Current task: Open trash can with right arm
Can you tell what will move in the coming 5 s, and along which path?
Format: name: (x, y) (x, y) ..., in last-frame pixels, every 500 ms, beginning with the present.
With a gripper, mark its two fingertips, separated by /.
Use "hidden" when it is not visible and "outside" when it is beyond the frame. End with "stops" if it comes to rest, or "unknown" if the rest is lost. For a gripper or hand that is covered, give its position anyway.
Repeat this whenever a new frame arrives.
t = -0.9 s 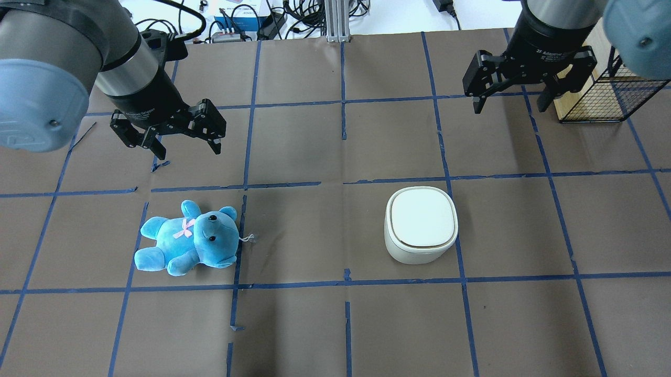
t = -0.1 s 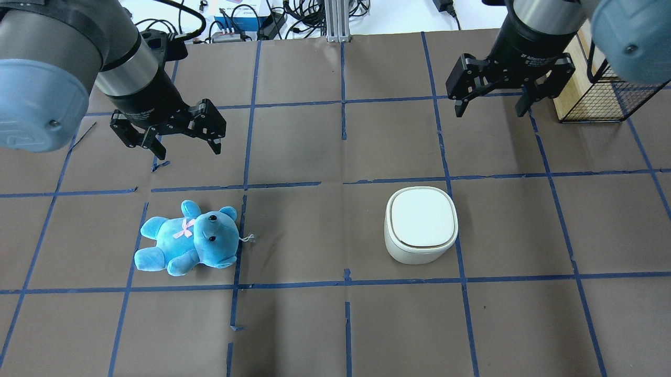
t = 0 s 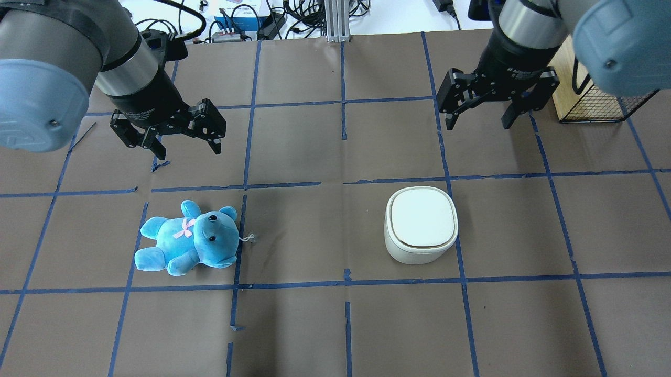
robot's right gripper: (449, 127)/(503, 126) (429, 178)/(453, 176) (424, 204)/(424, 204) (423, 211)/(424, 211) (424, 212)/(425, 212) (422, 214)/(423, 214) (422, 215)/(423, 215) (423, 212)/(424, 212) (426, 197)/(446, 194) (438, 160)/(494, 153) (465, 125)/(525, 122)

